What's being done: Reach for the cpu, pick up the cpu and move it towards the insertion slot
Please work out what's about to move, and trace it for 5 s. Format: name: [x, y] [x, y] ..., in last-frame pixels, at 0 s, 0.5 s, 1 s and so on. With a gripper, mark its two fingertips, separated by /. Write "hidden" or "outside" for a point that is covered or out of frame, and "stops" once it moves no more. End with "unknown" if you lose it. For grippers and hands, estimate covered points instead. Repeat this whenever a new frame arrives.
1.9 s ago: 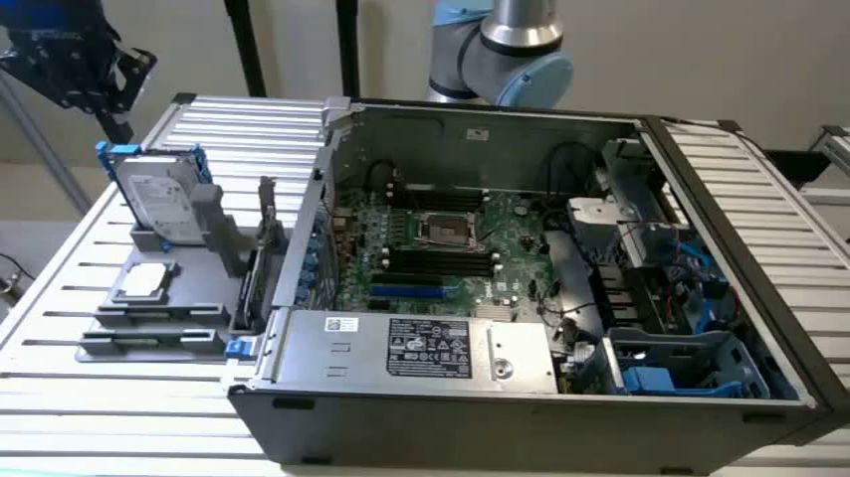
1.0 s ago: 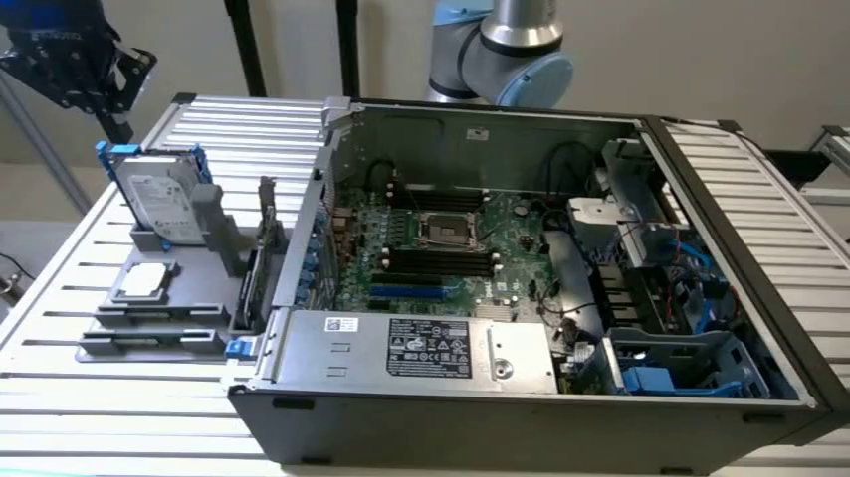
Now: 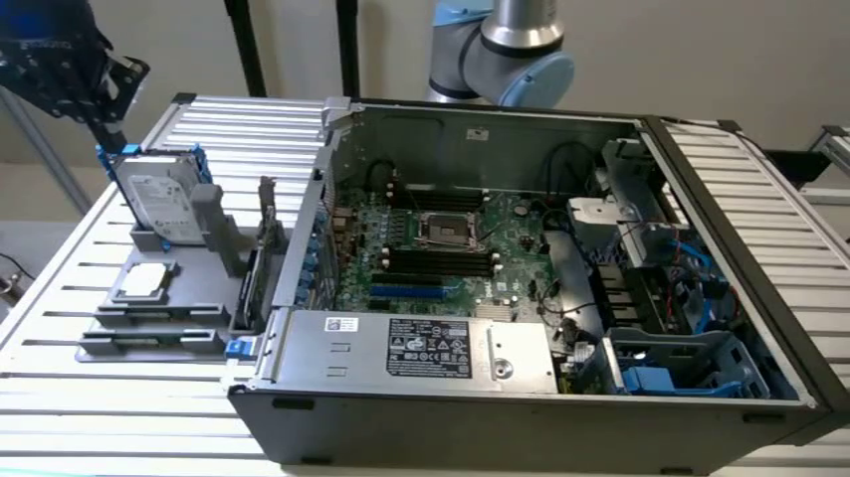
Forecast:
black two-finger gripper: [112, 152]/[121, 150] [99, 163]/[109, 161] [90, 169]/[100, 168] [82, 174]/[93, 172] [77, 176]/[93, 176] [72, 179]/[94, 179] [66, 182]/[94, 183] [66, 188]/[102, 189] [66, 194]/[109, 194] [66, 200]/[117, 200] [65, 206]/[124, 206]

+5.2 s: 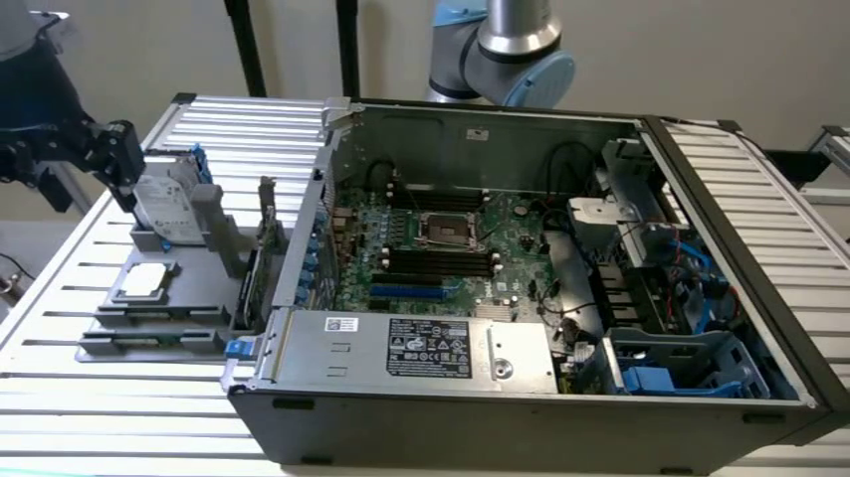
black two-finger gripper: [65, 208]/[127, 208] [69, 216]/[130, 216] [72, 223]/[133, 223] [76, 229]/[137, 229] [80, 235]/[140, 236] [83, 241]/[142, 242] [87, 247]/[145, 248] [91, 253]/[148, 254] [95, 259]/[151, 260] [99, 265]/[154, 266] [102, 270]/[157, 272]

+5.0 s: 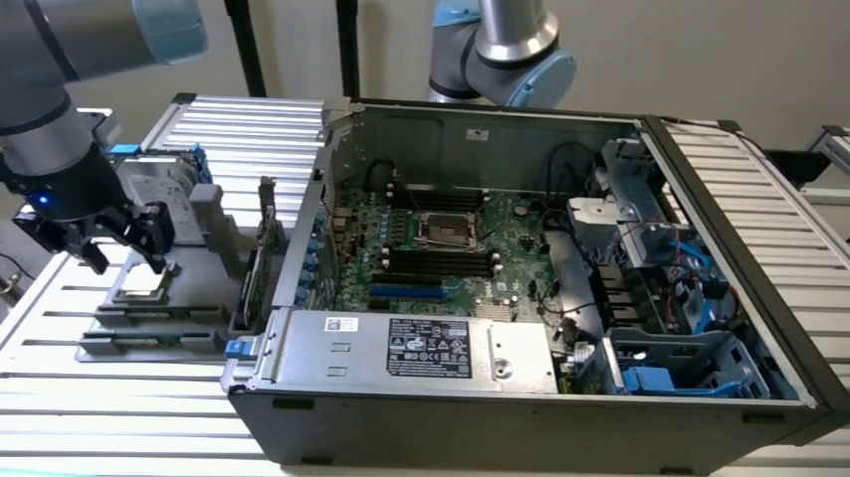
black two-finger gripper: [102, 270]/[157, 272] [107, 276]/[161, 277] [111, 279]/[164, 281] [113, 281]/[165, 282] stops

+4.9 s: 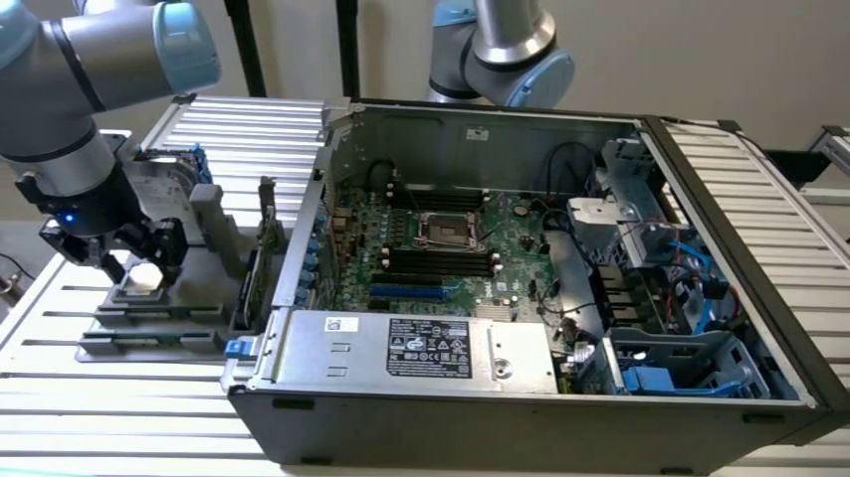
silver square CPU: [143, 278] [143, 278] [142, 276] [138, 269] [135, 263] [131, 257] [124, 245] [116, 233] [110, 218] [109, 203] [117, 187]
black two-finger gripper: [120, 281]/[169, 282] [121, 281]/[168, 282] [121, 278]/[165, 280] [118, 272]/[161, 273] [114, 266]/[156, 266] [111, 260]/[151, 260] [103, 248]/[145, 249] [95, 235]/[138, 236] [89, 221]/[133, 222] [87, 206]/[134, 207] [93, 189]/[142, 191]

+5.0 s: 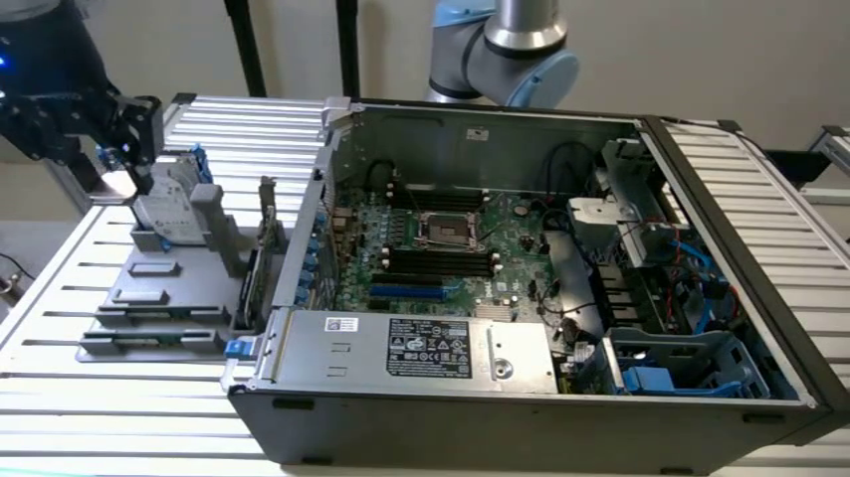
silver square CPU: [117, 187] [131, 170] [147, 155] [163, 142] [188, 142] [213, 142] [238, 143] [263, 143] [287, 144] [312, 144] [337, 145]
black two-finger gripper: [93, 189]/[142, 191] [107, 171]/[157, 174] [121, 156]/[172, 159] [137, 142]/[190, 146] [161, 142]/[215, 146] [186, 143]/[240, 146] [210, 144]/[264, 147] [235, 145]/[289, 147] [260, 146]/[314, 148] [285, 147]/[339, 149] [310, 148]/[364, 150]

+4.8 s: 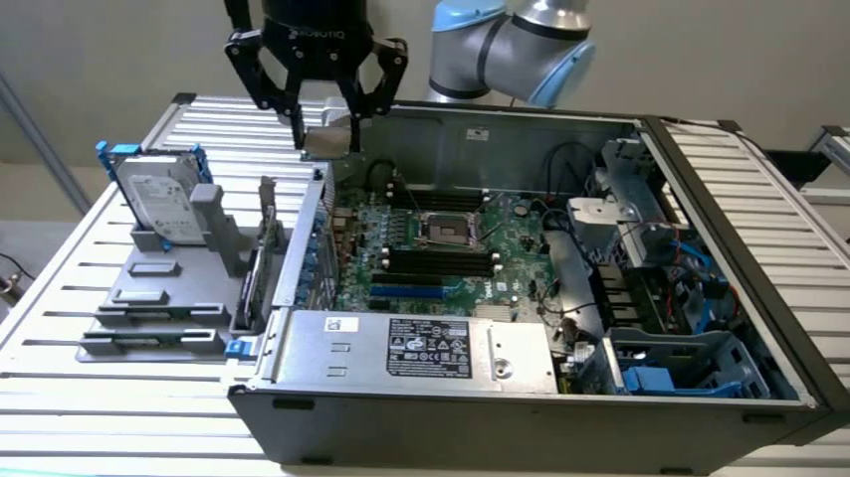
silver square CPU: [327, 144] [351, 146] [376, 147] [400, 147] [418, 143] [435, 138] [444, 131] [451, 126] [455, 123] stops
black two-finger gripper: [300, 147]/[355, 150] [324, 149]/[378, 152] [349, 150]/[402, 153] [375, 151]/[426, 154] [393, 147]/[443, 150] [410, 143]/[459, 146] [420, 135]/[467, 138] [427, 131]/[473, 133] [431, 128]/[476, 131] stops

